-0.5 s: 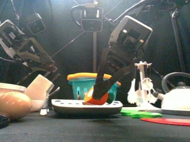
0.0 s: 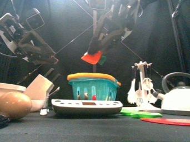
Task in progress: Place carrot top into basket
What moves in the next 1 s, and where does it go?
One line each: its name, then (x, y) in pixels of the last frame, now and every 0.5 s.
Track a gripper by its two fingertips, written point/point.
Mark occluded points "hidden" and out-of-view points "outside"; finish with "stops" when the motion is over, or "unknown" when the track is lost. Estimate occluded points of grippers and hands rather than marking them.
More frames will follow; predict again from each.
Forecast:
orange toy carrot top: (94, 58) (96, 65) (96, 91)
right gripper: (91, 54)/(94, 57) (92, 64)/(96, 65) (93, 90)/(96, 90)

